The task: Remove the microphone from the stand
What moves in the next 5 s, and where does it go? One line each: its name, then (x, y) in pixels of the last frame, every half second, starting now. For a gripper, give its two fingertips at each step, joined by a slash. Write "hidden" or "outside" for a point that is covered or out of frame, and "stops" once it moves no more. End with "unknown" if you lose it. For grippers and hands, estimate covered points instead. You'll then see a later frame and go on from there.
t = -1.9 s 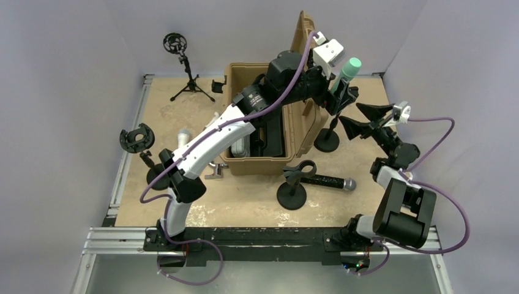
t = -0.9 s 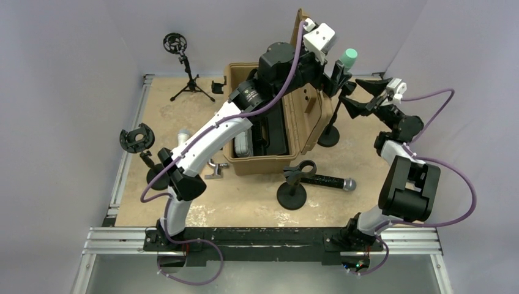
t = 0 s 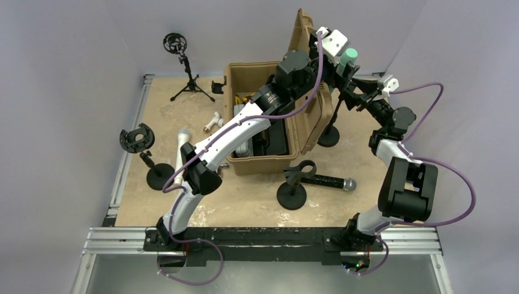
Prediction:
mint green microphone: (341, 71) (341, 71) (340, 70) (340, 70) (343, 76) (345, 88) (343, 96) (334, 94) hidden hidden (335, 88)
black round-base microphone stand: (335, 114) (335, 114) (334, 113) (334, 113) (336, 117) (334, 130) (333, 136) (329, 135) stops
robot's left gripper: (336, 46)/(358, 66) (334, 46)/(357, 65) (317, 43)/(342, 63) (290, 79)/(311, 99) (275, 89)/(296, 109) (281, 95)/(300, 115) (297, 93)/(313, 115) (329, 85)/(346, 108) (344, 80)/(362, 104) (346, 84)/(362, 107) (330, 52)/(354, 73)
robot's right gripper: (341, 87)/(351, 79) (343, 83)/(353, 75) (334, 80)/(351, 69) (330, 61)/(345, 54) (336, 61)/(348, 57) (340, 71)/(352, 67) (338, 80)/(349, 76) (339, 80)/(363, 75) (364, 83)/(389, 86) (364, 91)/(385, 97) (350, 96)/(373, 99)

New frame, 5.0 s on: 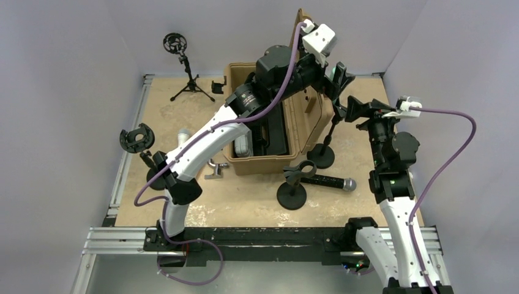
mint green microphone: (335, 88) (336, 88) (337, 88) (336, 88) (335, 88) (335, 87) (336, 86) (346, 85) (362, 89) (369, 100) (372, 101)
black round-base microphone stand: (328, 134) (328, 134) (328, 134) (328, 134) (328, 134) (328, 134) (329, 132) (334, 129) (342, 128) (347, 135) (347, 134)
robot's left gripper: (330, 53)/(354, 75) (336, 57)/(358, 77) (336, 58)/(355, 77) (332, 63)/(351, 85) (329, 63)/(349, 87) (302, 65)/(320, 94) (301, 90)/(317, 115) (297, 98)/(313, 122) (326, 122)/(343, 149) (351, 134)/(368, 158) (358, 121)/(379, 140)
robot's right gripper: (351, 96)/(373, 99) (347, 98)/(370, 98) (357, 99)/(381, 102) (338, 103)/(361, 101) (337, 102)/(361, 99) (331, 92)/(353, 85) (328, 89)/(348, 81) (337, 85)/(346, 82) (366, 78)/(376, 79) (371, 91)/(380, 94) (373, 92)/(383, 95)

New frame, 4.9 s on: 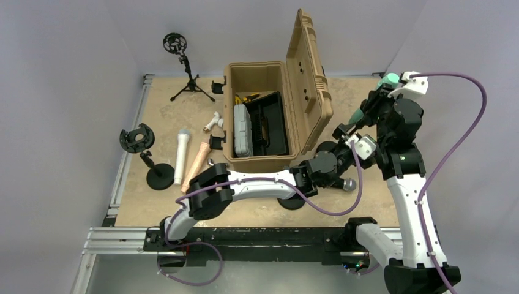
mint green microphone: (372, 101) (372, 99) (370, 98) (374, 96) (384, 95) (383, 100) (365, 124) (344, 146) (317, 155) (292, 156) (250, 160)
black round-base microphone stand: (347, 134) (345, 134) (345, 133) (348, 132) (358, 132) (360, 137) (344, 162) (329, 184) (308, 192) (289, 194) (257, 198)
robot's left gripper: (357, 123)/(378, 143) (360, 117)/(380, 132) (355, 123)/(375, 139) (357, 120)/(377, 137) (356, 107)/(381, 131) (320, 96)/(347, 123) (286, 99)/(312, 124) (280, 103)/(306, 126) (265, 107)/(292, 127) (229, 112)/(257, 128) (208, 122)/(235, 135)
robot's right gripper: (373, 92)/(383, 95) (371, 92)/(381, 95) (371, 90)/(380, 94) (376, 90)/(385, 93) (385, 87)/(395, 90) (385, 92)/(397, 94) (365, 116)/(376, 115) (340, 144)/(348, 137) (314, 154)/(319, 145) (291, 156)/(293, 146) (241, 166)/(243, 157)

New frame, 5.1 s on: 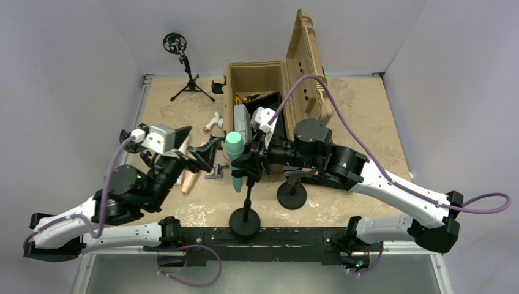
mint green microphone: (236, 161) (227, 145) (224, 146) (224, 147) (225, 147) (225, 147) (226, 148) (226, 149) (214, 145) (194, 138) (179, 149)
black round-base microphone stand: (246, 200) (243, 177) stops
robot's left gripper: (193, 126)/(220, 137) (166, 140)/(194, 149) (188, 140)/(214, 157) (203, 130)/(231, 143) (220, 131)/(240, 143) (223, 136)/(240, 146) (225, 137)/(236, 144) (224, 137)/(235, 144) (221, 138)/(233, 145) (193, 121)/(208, 128) (176, 130)/(190, 133)
robot's right gripper: (234, 160)/(237, 151) (223, 145)/(228, 136) (220, 154)/(232, 130) (235, 164)/(245, 143) (235, 167)/(244, 149) (237, 164)/(248, 146) (236, 165)/(247, 147) (240, 165)/(246, 153) (240, 162)/(243, 156) stops

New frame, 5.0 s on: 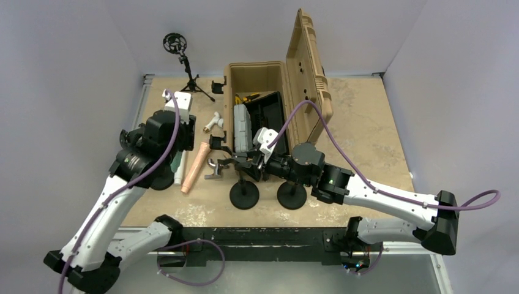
mint green microphone: (179, 149) (186, 154) (190, 159) (193, 164) stops
robot's left gripper: (176, 130)/(190, 133) (186, 135)/(197, 136) (188, 144)/(199, 145) (182, 143)/(203, 144) (177, 135)/(200, 134) (176, 129)/(200, 128) stops
robot's right gripper: (237, 162)/(241, 154) (239, 163)/(244, 155) (239, 163)/(244, 155) (240, 163)/(244, 155) (238, 165)/(245, 152) (238, 163)/(247, 145) (231, 149)/(234, 143) (230, 151)/(231, 148) (230, 150)/(231, 148) (230, 152)/(231, 149) (237, 168)/(239, 164)

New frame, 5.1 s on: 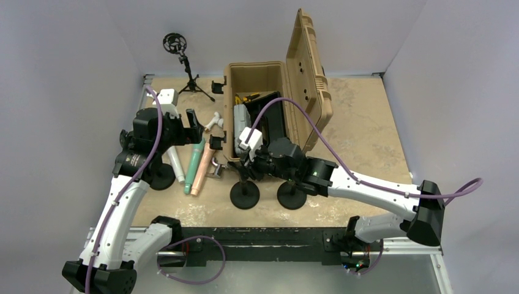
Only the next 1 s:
robot's left gripper: (179, 128)/(203, 128) (178, 126)/(202, 128) (174, 114)/(197, 122)
robot's right gripper: (237, 166)/(240, 161) (255, 134)/(269, 120) (377, 110)/(389, 110)

